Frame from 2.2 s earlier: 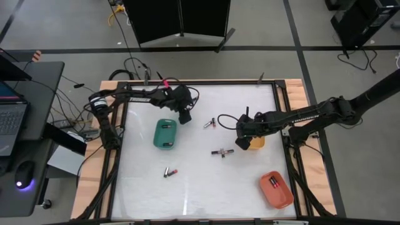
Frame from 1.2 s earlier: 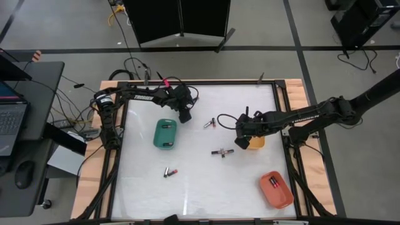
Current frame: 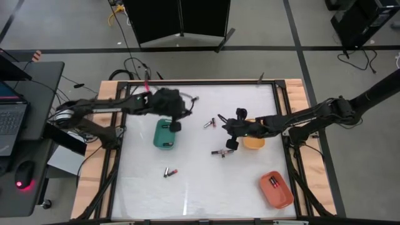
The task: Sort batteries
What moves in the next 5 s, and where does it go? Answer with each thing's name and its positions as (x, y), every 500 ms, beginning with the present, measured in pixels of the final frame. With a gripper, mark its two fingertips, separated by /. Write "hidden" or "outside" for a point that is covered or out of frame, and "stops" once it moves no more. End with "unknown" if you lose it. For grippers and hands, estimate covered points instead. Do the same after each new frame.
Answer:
robot's left gripper: (189, 112)/(189, 114) (171, 127)/(171, 128) (167, 132)/(167, 133) (168, 134)/(168, 135) (171, 129)/(171, 134) (177, 125)/(178, 130) (180, 142)/(179, 145) (176, 147)/(176, 151) (181, 153)/(181, 156) (186, 157)/(186, 158) (186, 154)/(186, 154)
robot's right gripper: (223, 127)/(223, 127) (219, 128)/(219, 128) (219, 126)/(219, 125) (219, 126)/(219, 125) (219, 126)/(219, 125) (220, 126)/(220, 126) (219, 130)/(219, 130) (218, 134)/(218, 134) (222, 140)/(222, 140) (232, 151)/(232, 149) (232, 155)/(232, 148)

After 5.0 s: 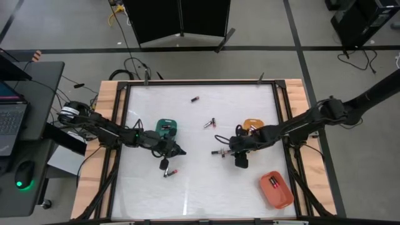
black and copper battery: (229, 151) (229, 151) (229, 151) (222, 148) (214, 144) (209, 140) (204, 136) stops
robot's left gripper: (186, 154)/(186, 154) (186, 153)/(186, 154) (186, 153)/(186, 154) (187, 153)/(187, 154) (189, 145)/(189, 147) (189, 137)/(189, 143) (198, 135)/(197, 143) (204, 135)/(203, 143) (204, 135)/(203, 143) (209, 135)/(208, 141) (208, 136)/(208, 139)
robot's right gripper: (232, 155)/(232, 148) (231, 155)/(231, 148) (232, 154)/(232, 152) (235, 152)/(235, 150) (220, 146)/(220, 144) (204, 140)/(204, 137) stops

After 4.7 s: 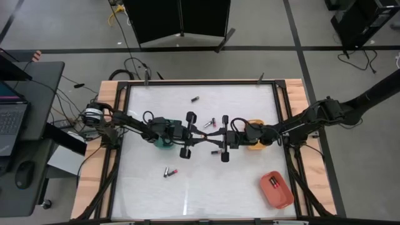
robot's left gripper: (209, 136)/(208, 139) (209, 136)/(208, 139) (209, 135)/(208, 137) (207, 134)/(206, 137) (186, 135)/(186, 137) (168, 137)/(169, 139) (167, 134)/(168, 136) (167, 135)/(167, 137) (170, 131)/(170, 134) (175, 123)/(175, 123) (185, 132)/(185, 132)
robot's right gripper: (203, 138)/(203, 135) (203, 138)/(203, 135) (203, 135)/(204, 129) (204, 134)/(205, 127) (209, 132)/(210, 129) stops

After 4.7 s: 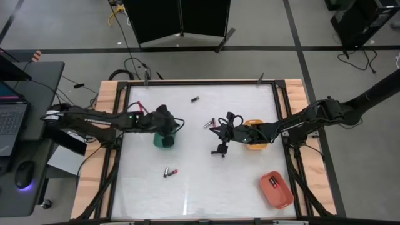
robot's left gripper: (180, 125)/(180, 125) (186, 134)/(186, 134) (185, 133)/(185, 133) (179, 133)/(179, 133) (177, 131)/(177, 131) (177, 130)/(177, 130) (177, 130)/(177, 130) (177, 130)/(177, 130) (177, 130)/(177, 130) (177, 128)/(177, 128) (179, 121)/(179, 121)
robot's right gripper: (210, 129)/(210, 128) (210, 129)/(210, 128) (210, 130)/(210, 129) (210, 130)/(210, 130) (213, 121)/(214, 120) (211, 123)/(215, 119) (213, 125)/(217, 121) (216, 124)/(218, 121) (219, 119)/(221, 118) (228, 125)/(230, 123) (240, 154)/(242, 152)

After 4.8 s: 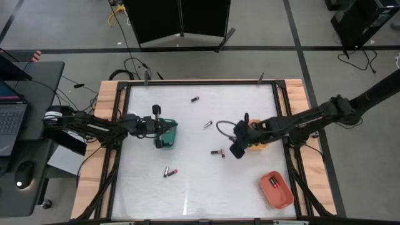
robot's left gripper: (178, 124)/(178, 124) (179, 117)/(179, 117) (180, 113)/(180, 113) (180, 112)/(180, 112) (180, 111)/(180, 112) (181, 113)/(181, 113) (182, 117)/(182, 118) (181, 119)/(181, 120) (181, 120)/(181, 120) (181, 123)/(181, 123) (181, 130)/(181, 130)
robot's right gripper: (234, 142)/(236, 140) (253, 173)/(255, 171) (275, 195)/(277, 194) (273, 191)/(276, 190) (271, 190)/(274, 189) (273, 192)/(279, 189) (263, 174)/(265, 172) (234, 141)/(234, 140) (216, 130)/(216, 129) (208, 129)/(208, 129) (206, 126)/(205, 123)

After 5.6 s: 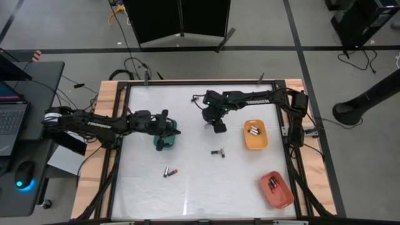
robot's left gripper: (181, 133)/(181, 133) (181, 134)/(181, 134) (181, 134)/(181, 135) (181, 134)/(181, 134) (181, 131)/(181, 132) (181, 135)/(181, 135) (182, 127)/(182, 127) (181, 120)/(181, 120) (180, 119)/(180, 119) (178, 112)/(178, 112) (176, 109)/(176, 109)
robot's right gripper: (209, 124)/(208, 118) (210, 125)/(209, 120) (211, 127)/(210, 123) (212, 123)/(211, 121) (218, 125)/(218, 123) (244, 126)/(245, 125) (255, 133)/(257, 131) (253, 137)/(255, 136) stops

